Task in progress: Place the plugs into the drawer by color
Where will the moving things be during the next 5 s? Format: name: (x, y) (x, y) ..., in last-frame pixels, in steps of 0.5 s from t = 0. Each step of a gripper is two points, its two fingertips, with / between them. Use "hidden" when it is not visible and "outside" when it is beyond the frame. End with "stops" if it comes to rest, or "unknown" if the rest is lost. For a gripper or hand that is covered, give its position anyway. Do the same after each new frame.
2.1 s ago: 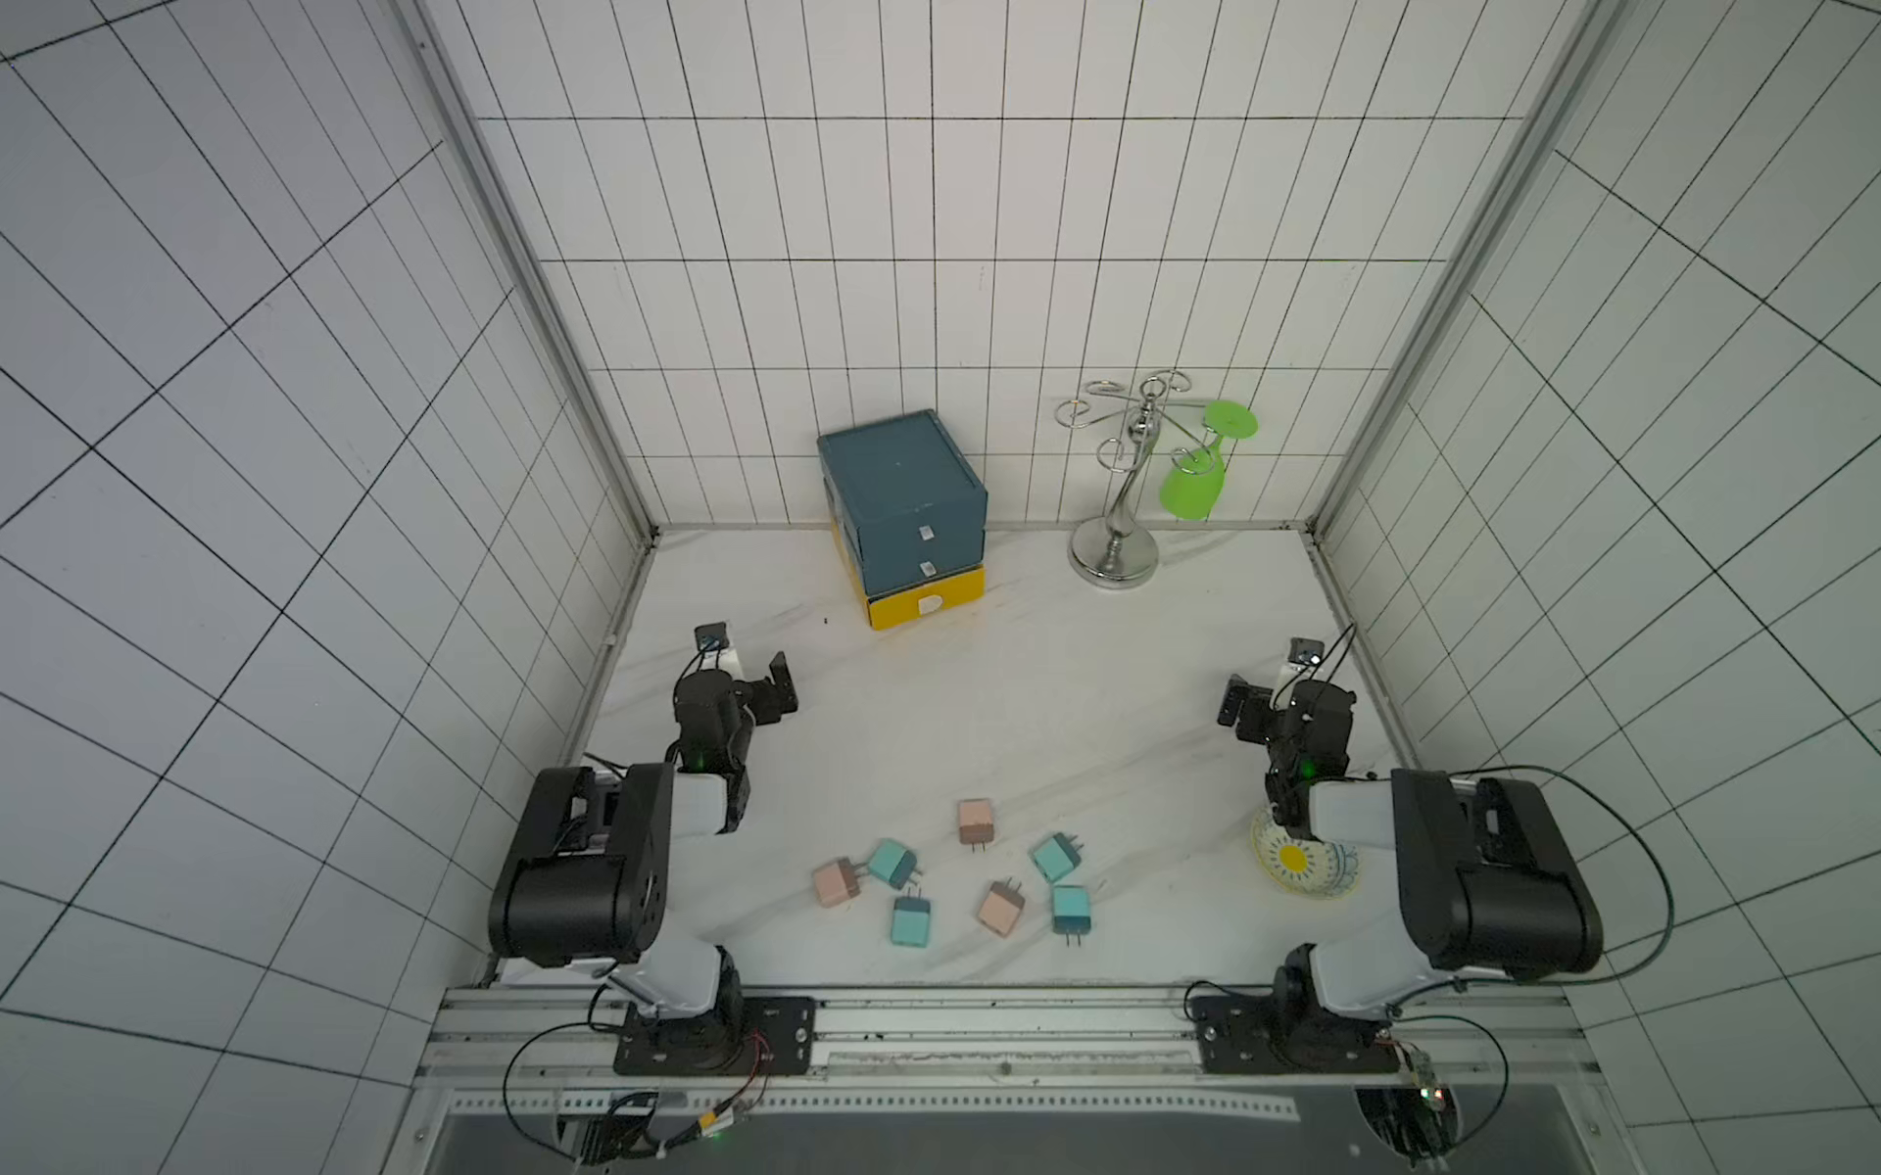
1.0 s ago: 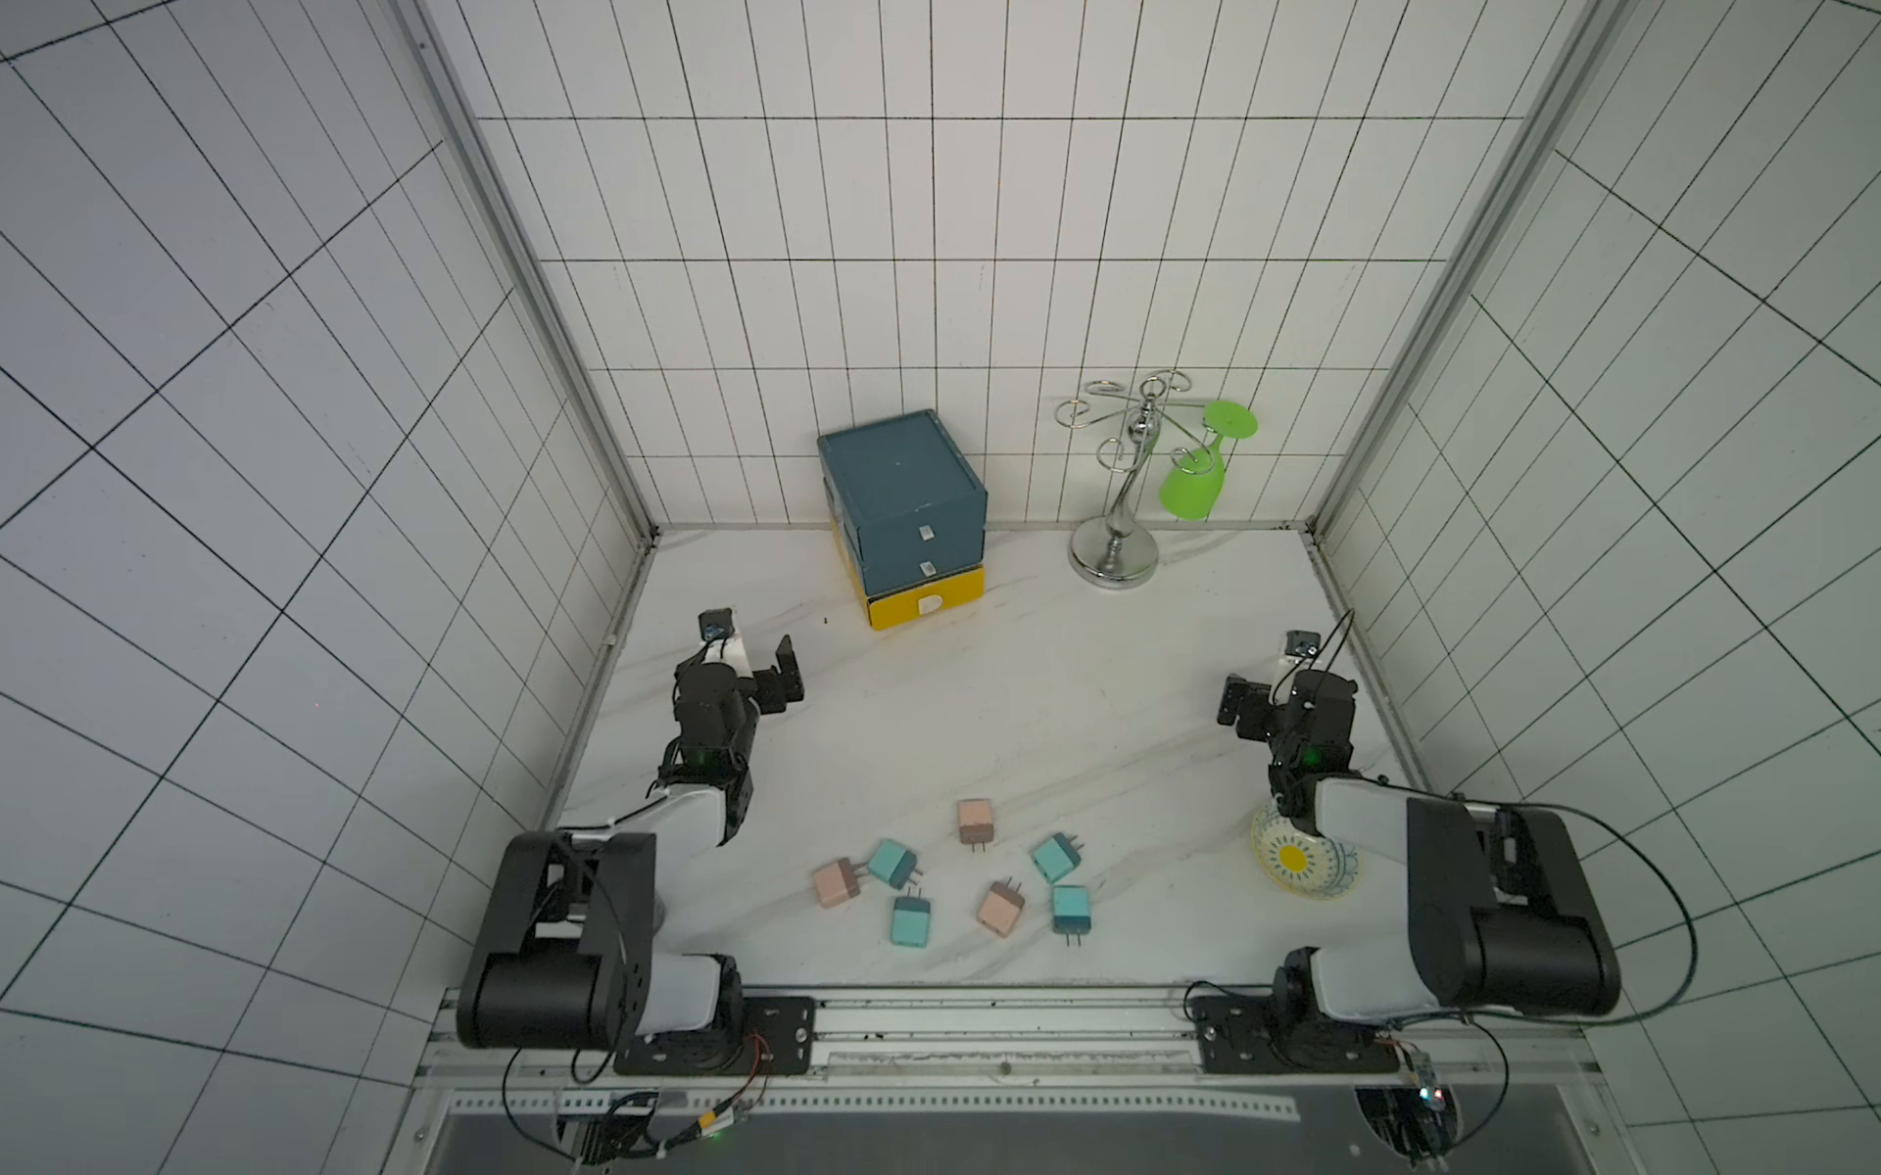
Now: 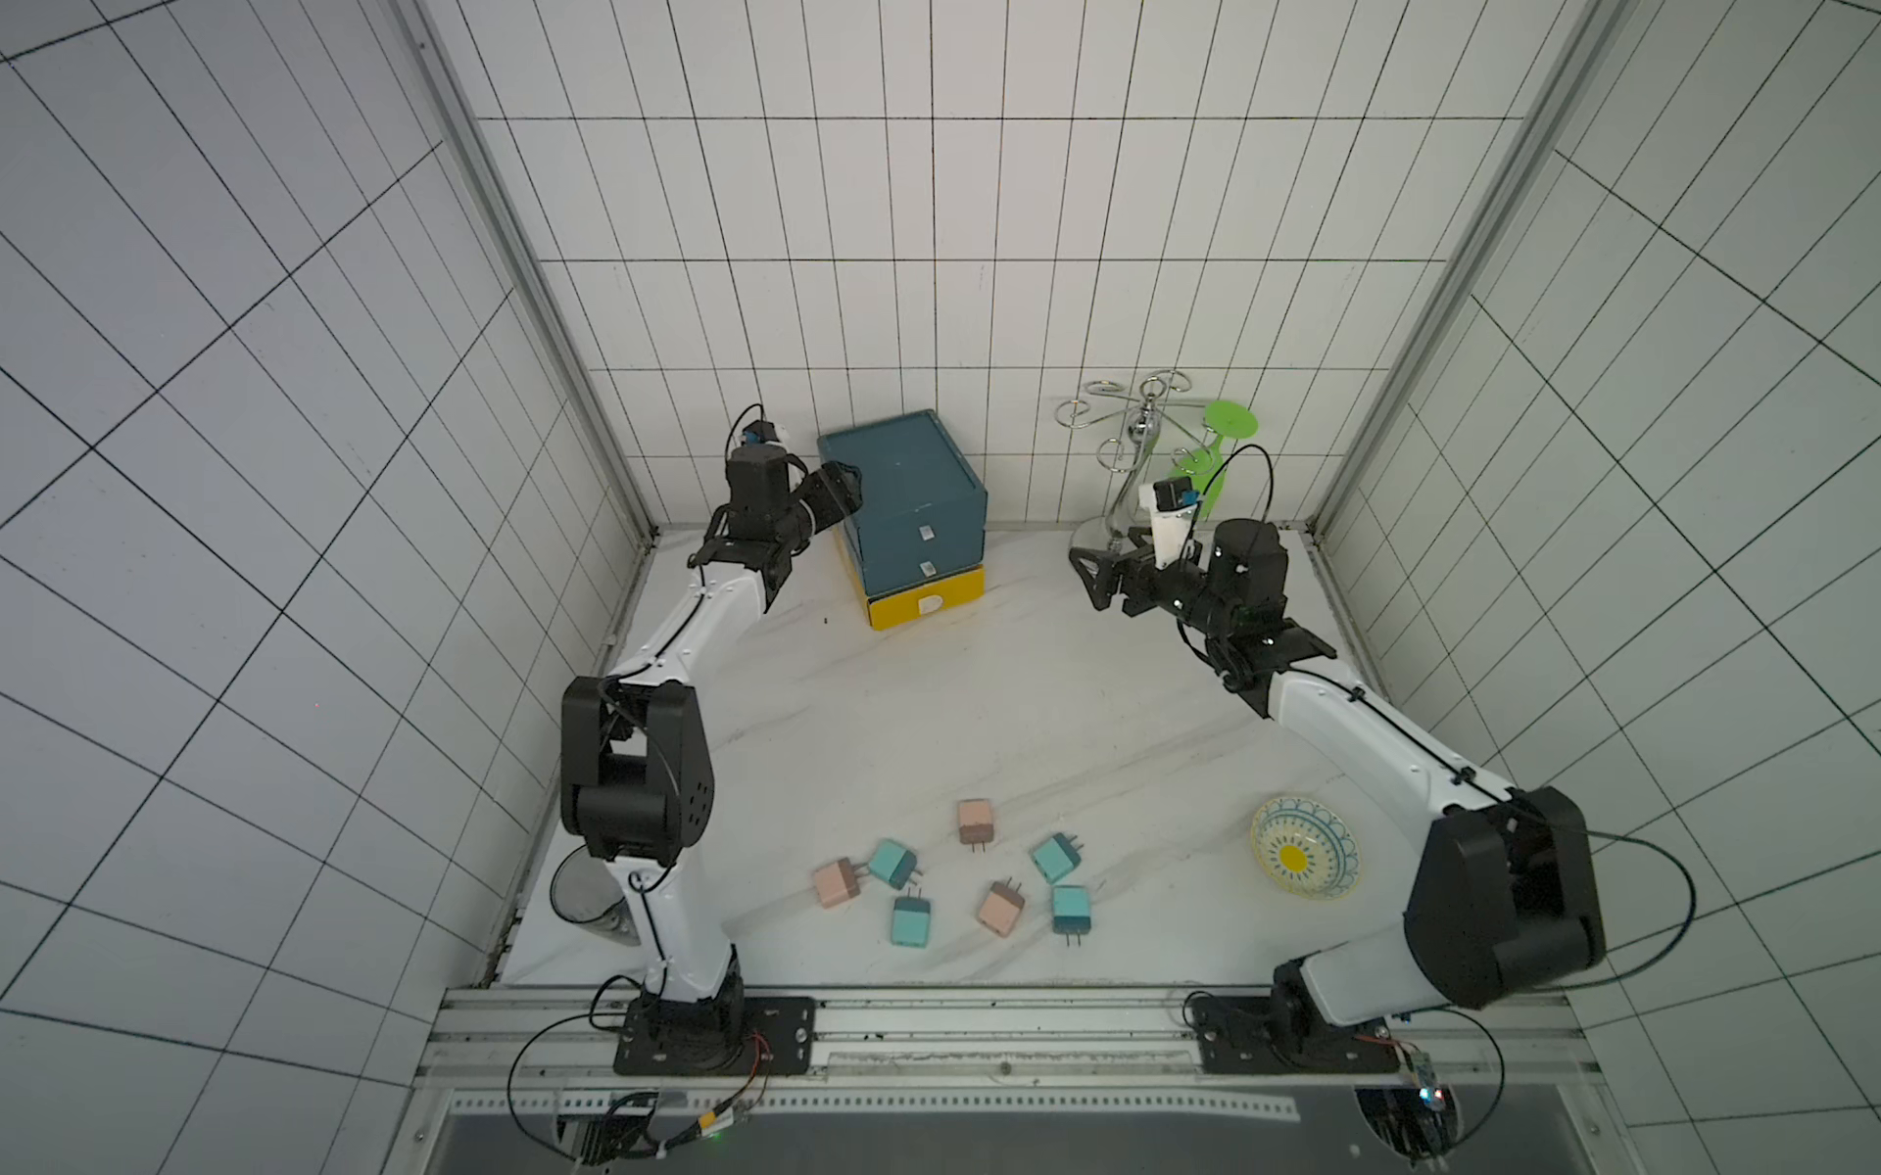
teal and yellow drawer cabinet: (905, 517) (905, 517) (915, 521) (929, 523) (929, 528) (932, 552) (946, 579) stops
teal drawer with white tab: (908, 499) (908, 499) (915, 503) (932, 505) (932, 511) (932, 538) (949, 567) stops
robot's left gripper: (819, 495)/(859, 472) (839, 496)/(859, 487) (860, 515)/(882, 507) (880, 532)/(906, 524) (863, 535)/(901, 521) (867, 547)/(897, 534) (879, 590)/(913, 576) (873, 578)/(901, 563) (842, 580)/(869, 547) (909, 654)/(930, 630) (927, 645)/(939, 626)
robot's right gripper: (1074, 550)/(1131, 531) (1054, 516)/(1107, 500) (1025, 494)/(1075, 485) (993, 482)/(1042, 476) (976, 492)/(1007, 489) (971, 548)/(1002, 546) (989, 590)/(1025, 588) (1043, 559)/(1065, 558) (1056, 545)/(1104, 558) (1002, 567)/(1050, 563) (997, 573)/(1032, 565)

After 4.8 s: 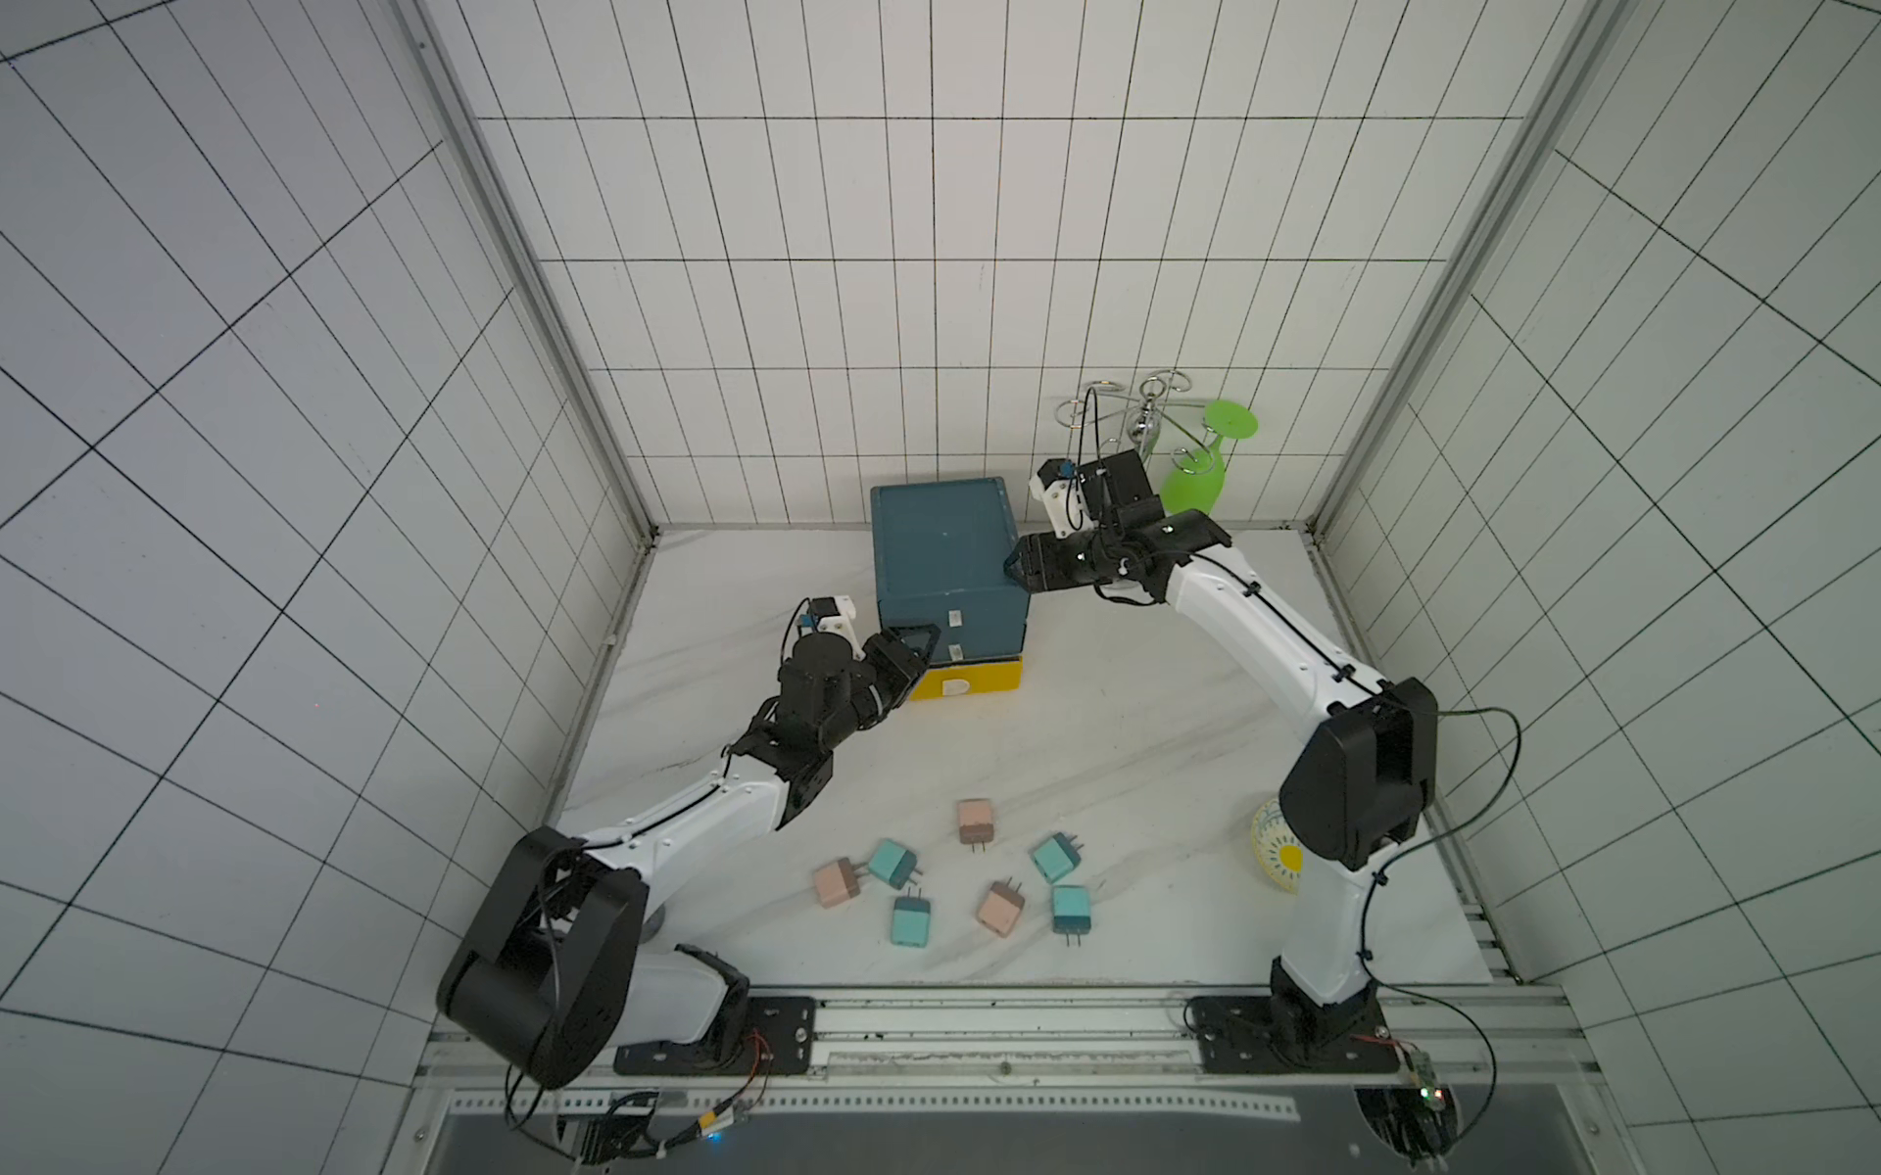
teal drawer with white tab: (952, 573) (952, 573) (952, 573) (959, 571) (963, 603) (966, 638) stops
robot's left gripper: (923, 649)/(936, 629) (937, 643)/(948, 624) (948, 630)/(959, 608) (965, 610)/(966, 609) (964, 657)/(964, 656) (967, 688)/(967, 687) (932, 714)/(951, 689) (893, 763)/(939, 748) (886, 851)/(955, 863) stops
robot's right gripper: (1004, 569)/(1040, 563) (998, 572)/(1031, 565) (1001, 571)/(1032, 564) (1005, 568)/(1033, 562) (1006, 567)/(1034, 562) (1000, 570)/(1037, 566) (995, 571)/(1044, 567) (1093, 663)/(1154, 659) (1070, 861)/(1128, 840) (1048, 898)/(1113, 876) (1047, 903)/(1081, 894)

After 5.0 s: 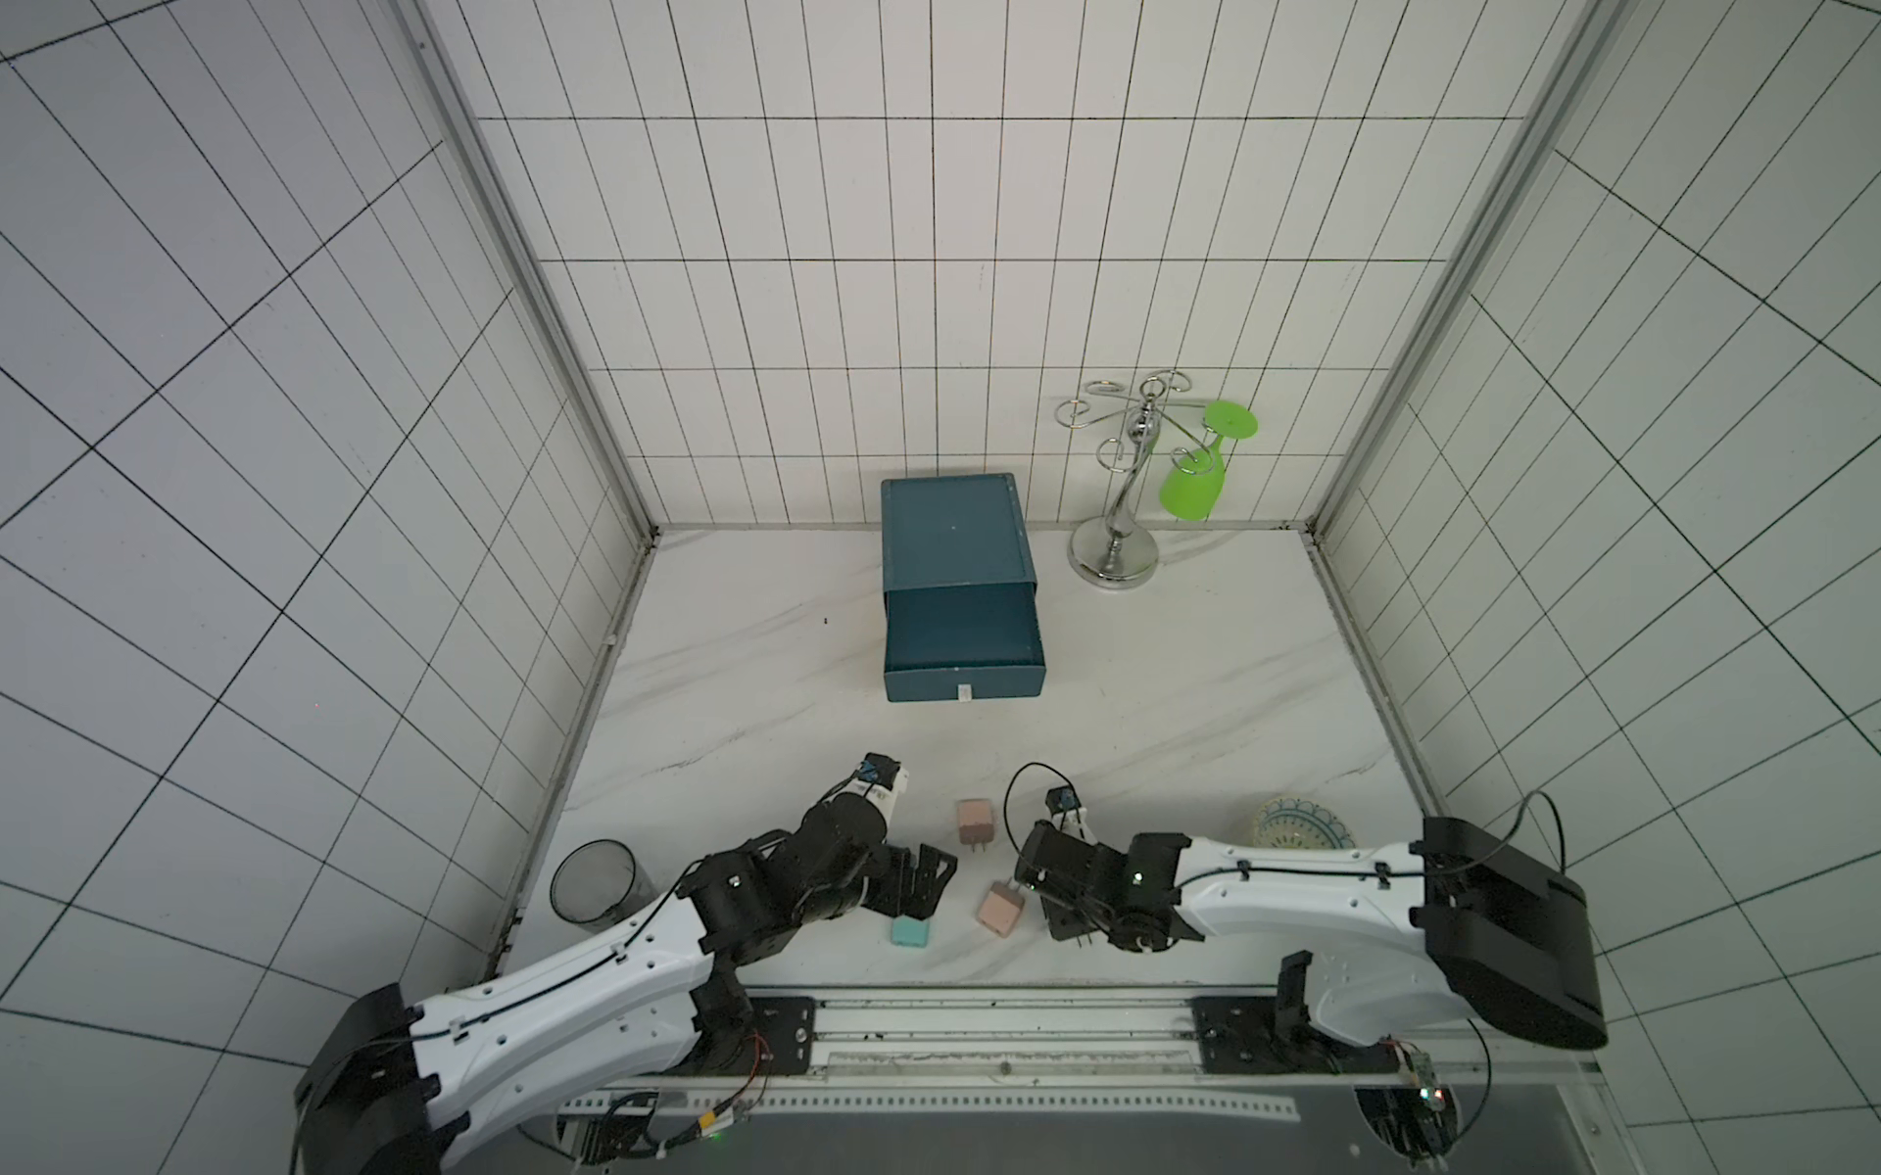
teal plug: (1070, 911) (1073, 802) (1040, 655) (1017, 629) (1013, 639) (1011, 648) stops
robot's left gripper: (888, 846)/(954, 864) (926, 792)/(971, 805) (885, 706)/(924, 692) (887, 712)/(930, 698) (885, 715)/(932, 701) (886, 717)/(934, 702) (895, 726)/(934, 713) (884, 707)/(928, 693) (871, 708)/(918, 693) (900, 800)/(953, 799) (870, 920)/(932, 937)
robot's right gripper: (1047, 903)/(1081, 894) (1042, 784)/(1070, 779) (1012, 640)/(1041, 638) (992, 625)/(1022, 619) (987, 634)/(1017, 626) (985, 634)/(1015, 625) (980, 626)/(1014, 618) (1004, 607)/(1032, 602) (1024, 627)/(1061, 618) (1093, 765)/(1132, 752) (1105, 745)/(1146, 732)

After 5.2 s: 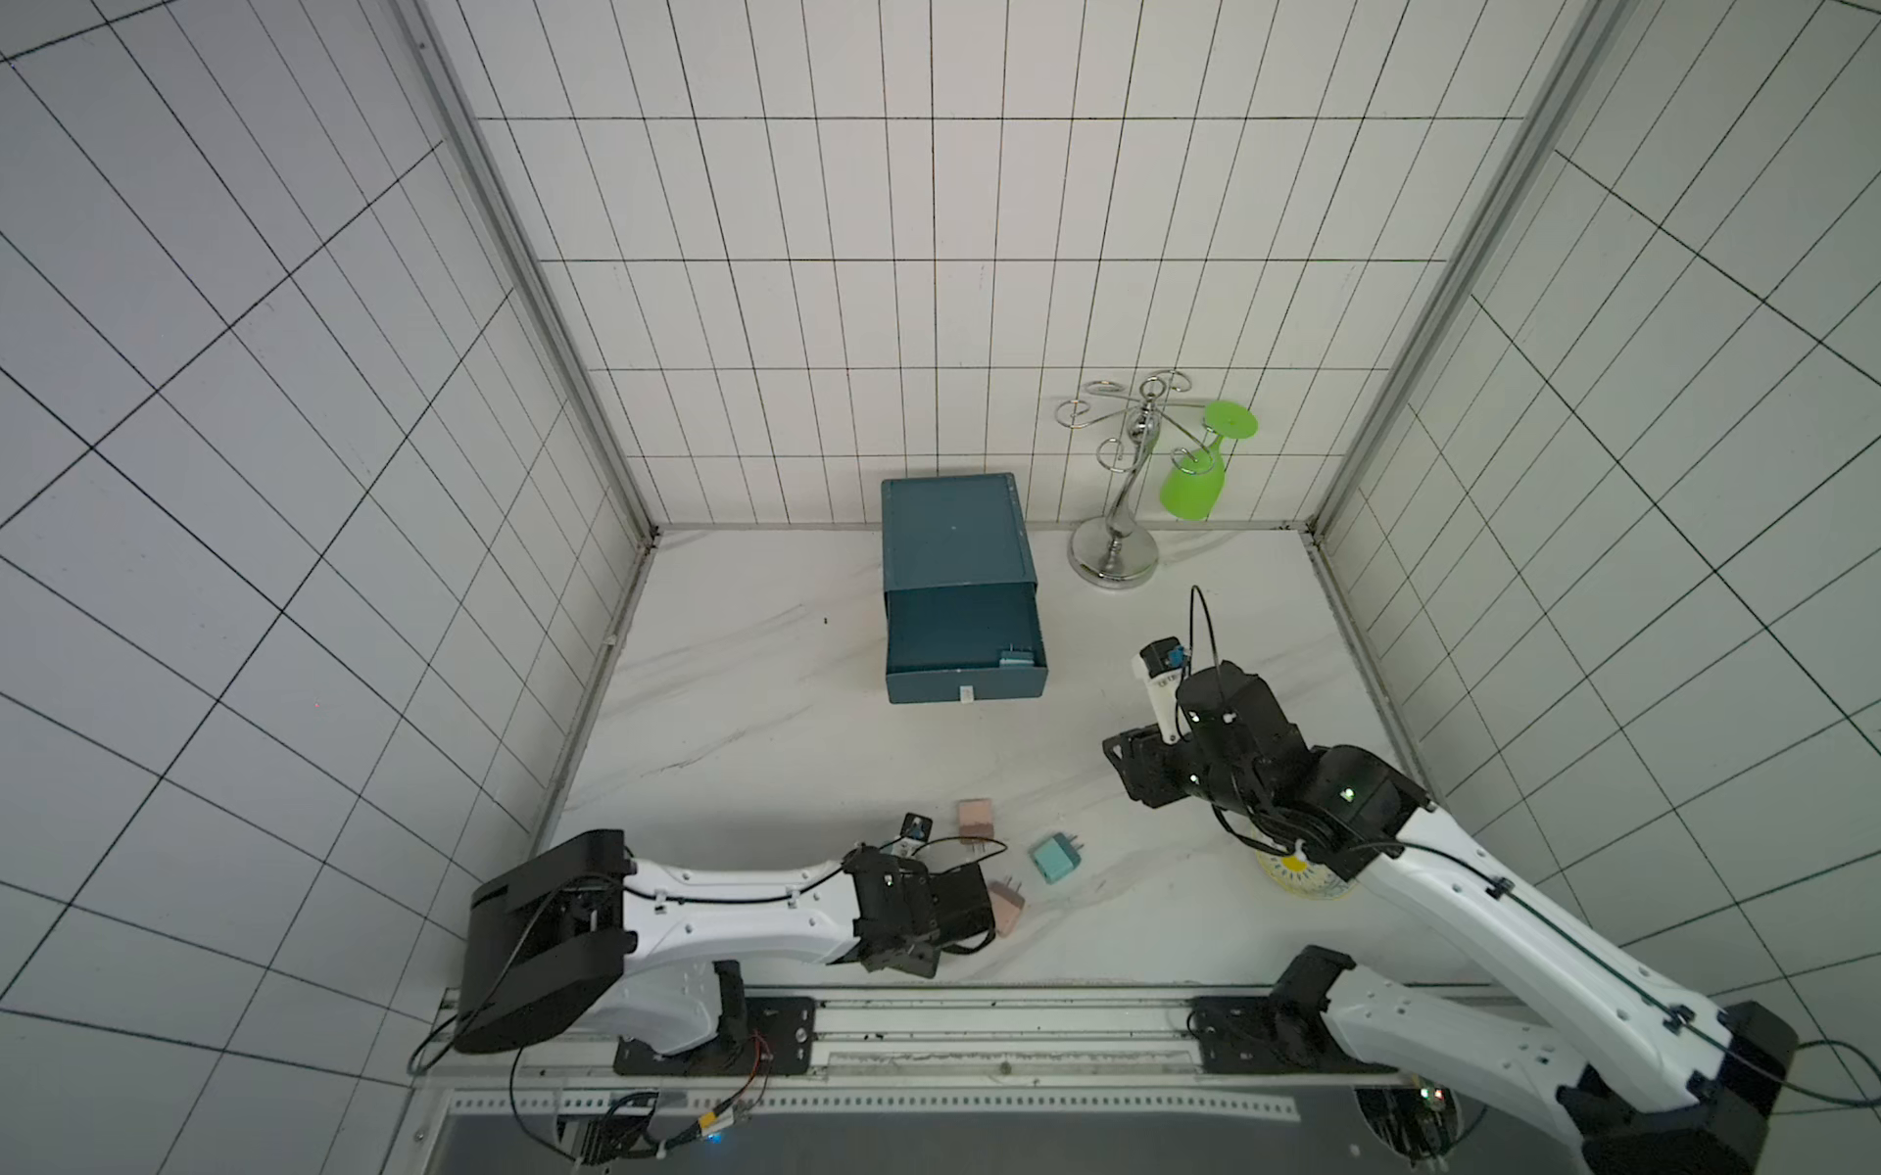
teal plug: hidden hidden hidden (940, 717) hidden hidden hidden (923, 643) stops
robot's left gripper: (867, 923)/(921, 938) (903, 912)/(936, 921) (932, 773)/(963, 774) (932, 670)/(965, 669) (930, 630)/(964, 631) (902, 645)/(934, 648) (904, 647)/(949, 651) (911, 624)/(970, 621) (924, 680)/(967, 680) (965, 759)/(1002, 778) (962, 756)/(1004, 773)
robot's right gripper: (1105, 747)/(1147, 733) (1099, 748)/(1141, 735) (1050, 783)/(1076, 760) (1059, 767)/(1088, 746) (1079, 753)/(1114, 734) (1074, 754)/(1109, 736) (1072, 755)/(1107, 737) (1069, 757)/(1106, 739) (1065, 801)/(1103, 789) (1046, 870)/(1085, 861) (1030, 858)/(1071, 854)

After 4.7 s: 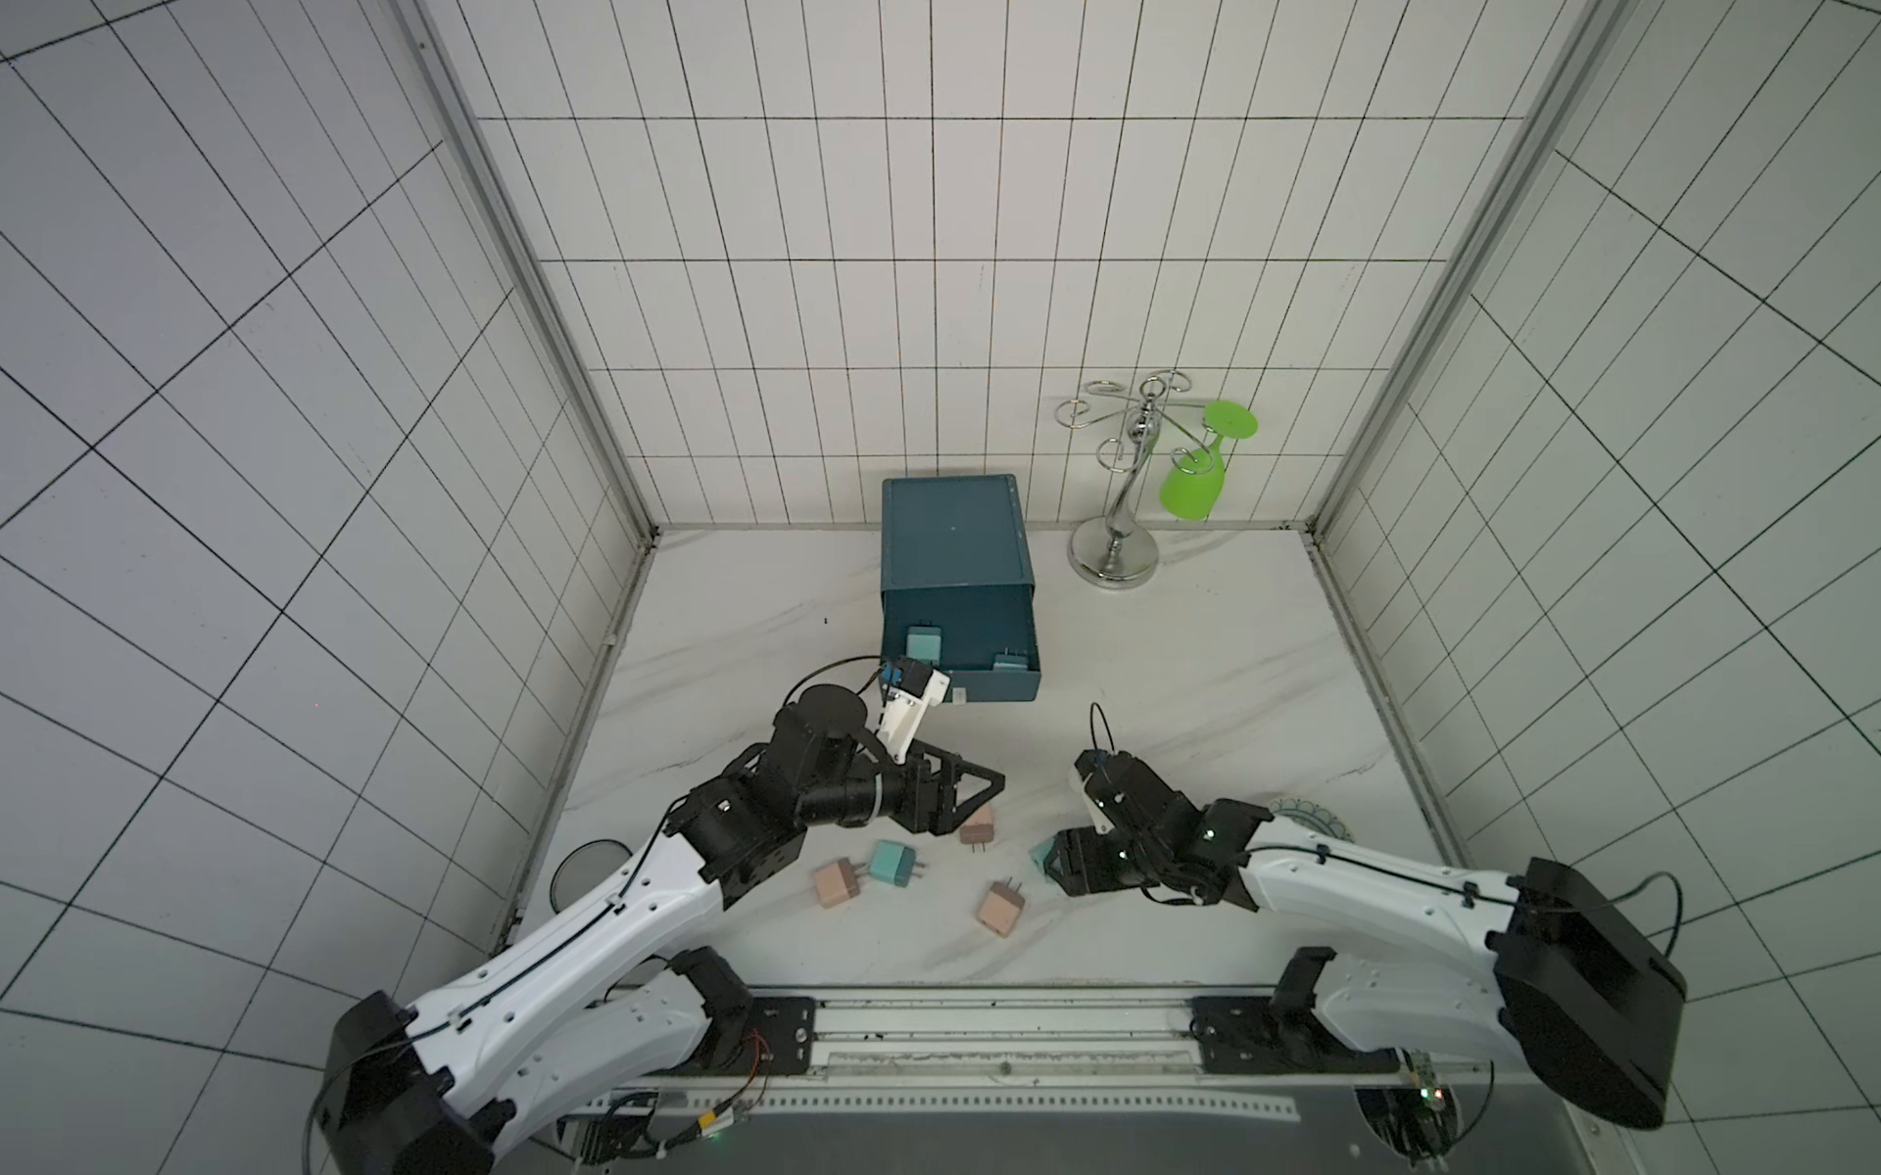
teal plug: (1055, 855) hidden (1079, 834) (1079, 830) (1079, 828) hidden hidden (1035, 676) (1001, 651) (980, 636) (982, 640)
robot's left gripper: (963, 762)/(1002, 781) (961, 756)/(1004, 771) (959, 761)/(1004, 777) (1018, 802)/(1071, 830) (994, 788)/(1045, 810) (949, 793)/(1003, 816) (951, 797)/(1004, 819) (905, 765)/(947, 772) (895, 765)/(940, 768) (880, 772)/(931, 770) (879, 772)/(931, 770)
robot's right gripper: (1044, 870)/(1086, 864) (1012, 848)/(1052, 842) (1050, 851)/(1097, 842) (1097, 823)/(1147, 821) (1079, 866)/(1131, 862) (1057, 852)/(1116, 849) (1056, 834)/(1086, 832) (1032, 767)/(1061, 761) (983, 647)/(1013, 642) (941, 648)/(970, 642) (968, 650)/(998, 643)

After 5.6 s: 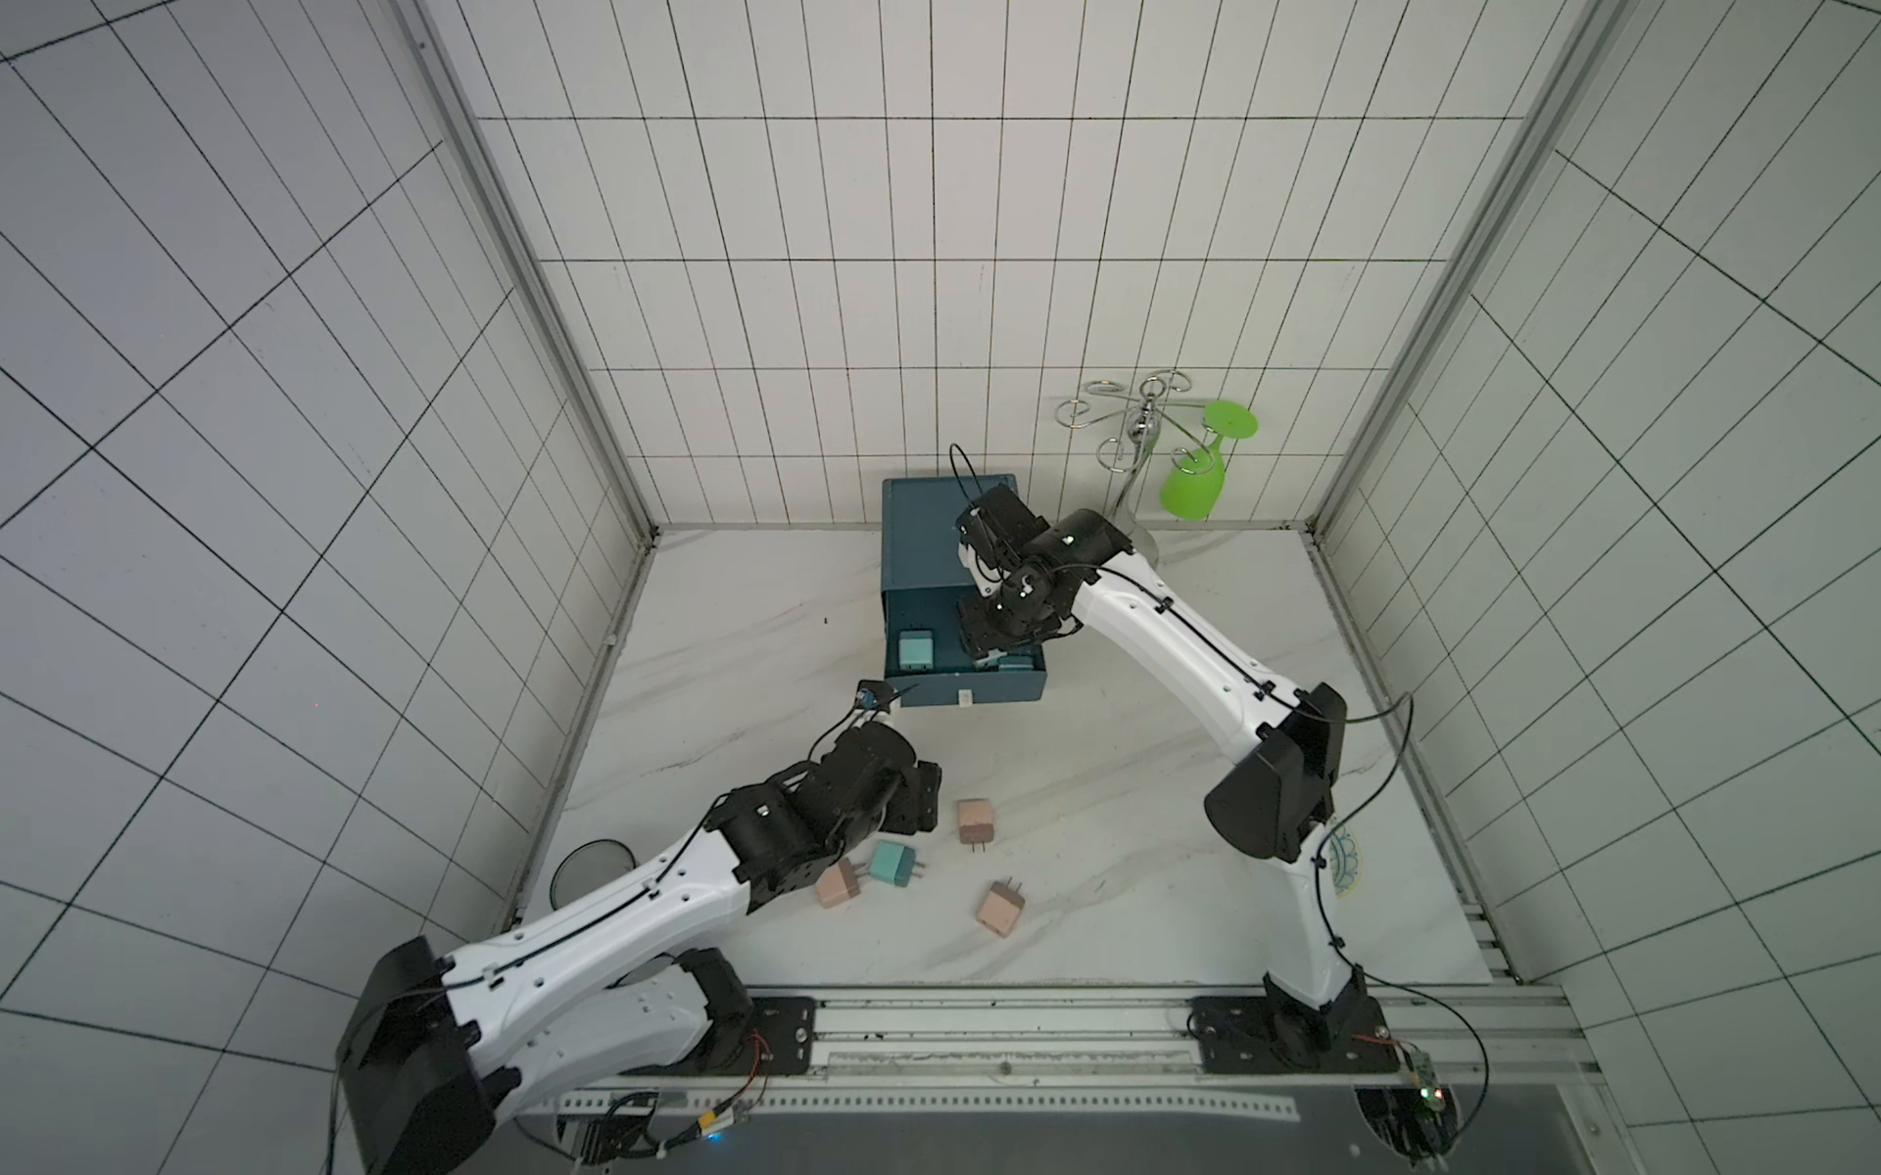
robot's left gripper: (873, 769)/(937, 775) (872, 785)/(924, 798) (891, 839)/(940, 846) (873, 889)/(932, 892) (875, 871)/(943, 867) (895, 856)/(942, 858) (893, 850)/(926, 850) (911, 744)/(947, 743) (911, 630)/(948, 628) (928, 630)/(962, 630) (913, 630)/(966, 629)
robot's right gripper: (966, 643)/(1009, 631) (1021, 680)/(1066, 665) (1090, 773)/(1134, 759) (1091, 777)/(1136, 762) (1101, 773)/(1149, 759) (1105, 772)/(1153, 758) (1101, 774)/(1149, 760) (1088, 776)/(1132, 760) stops

